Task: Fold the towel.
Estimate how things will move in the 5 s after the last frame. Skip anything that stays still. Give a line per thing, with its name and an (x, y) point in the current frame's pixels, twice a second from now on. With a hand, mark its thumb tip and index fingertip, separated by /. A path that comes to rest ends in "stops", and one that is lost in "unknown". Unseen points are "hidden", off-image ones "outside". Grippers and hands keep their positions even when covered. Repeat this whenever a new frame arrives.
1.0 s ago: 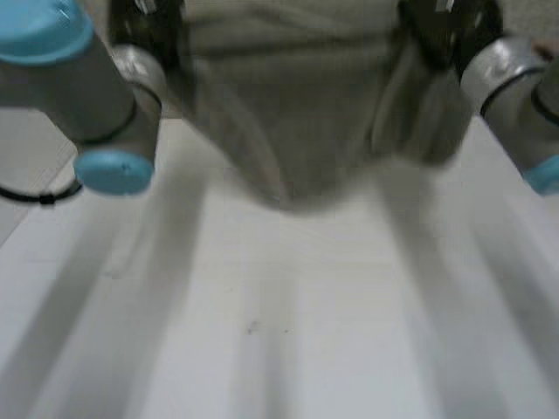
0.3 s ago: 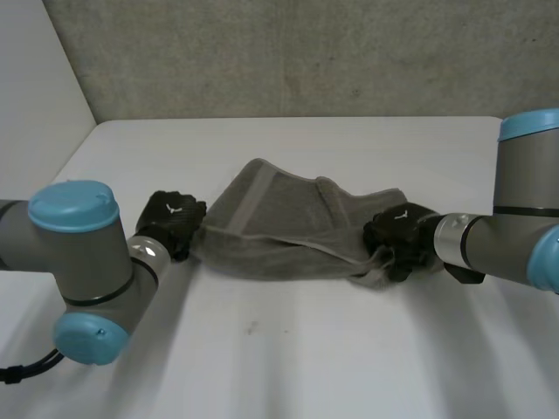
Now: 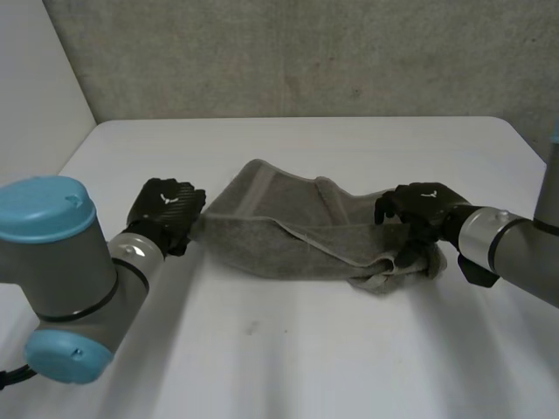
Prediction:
gray towel: (307, 232) (305, 231) (308, 228) (294, 145) (281, 62) (288, 179) (294, 218) (292, 214) (283, 219) (281, 225) (279, 231)
left robot hand: (191, 230)/(202, 203) (200, 227)/(211, 203) (198, 232)/(209, 206) outside outside (158, 217)/(164, 189) (158, 217)/(165, 189) (135, 194)/(142, 167) (113, 188)/(119, 158) (104, 210)/(113, 179) (94, 232)/(107, 201)
right robot hand: (399, 263)/(378, 220) (377, 276)/(369, 233) (403, 237)/(397, 208) outside outside (389, 249)/(372, 235) (401, 291)/(367, 235) (386, 286)/(373, 219) (379, 275)/(371, 213) (419, 265)/(403, 222) (460, 255)/(435, 230)

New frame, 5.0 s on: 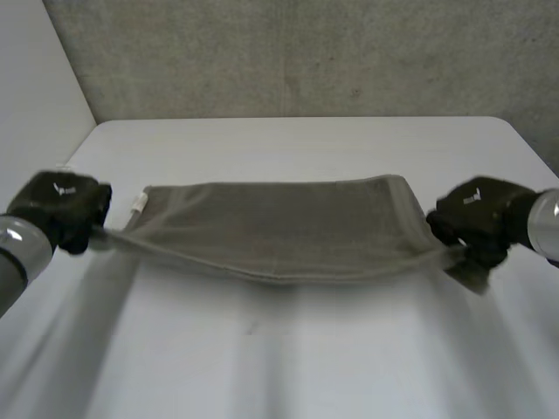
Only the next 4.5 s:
gray towel: (279, 231) (281, 209) (275, 122) (280, 234) (281, 238) (282, 241) (282, 244) (294, 246) (310, 249) (304, 251)
left robot hand: (94, 232)/(107, 201) (134, 181)/(141, 159) (128, 125)/(130, 100) (118, 261)/(129, 238) (126, 244)/(143, 206) (135, 226)/(157, 174) (144, 223)/(167, 154) (170, 234)/(187, 150) (174, 231)/(188, 144) (169, 227)/(183, 139)
right robot hand: (460, 255)/(435, 230) (445, 161)/(436, 140) (414, 129)/(396, 105) (432, 274)/(407, 252) (428, 248)/(400, 213) (423, 222)/(394, 174) (433, 232)/(407, 172) (473, 269)/(448, 226) (442, 257)/(421, 228) (285, 275)/(265, 252)

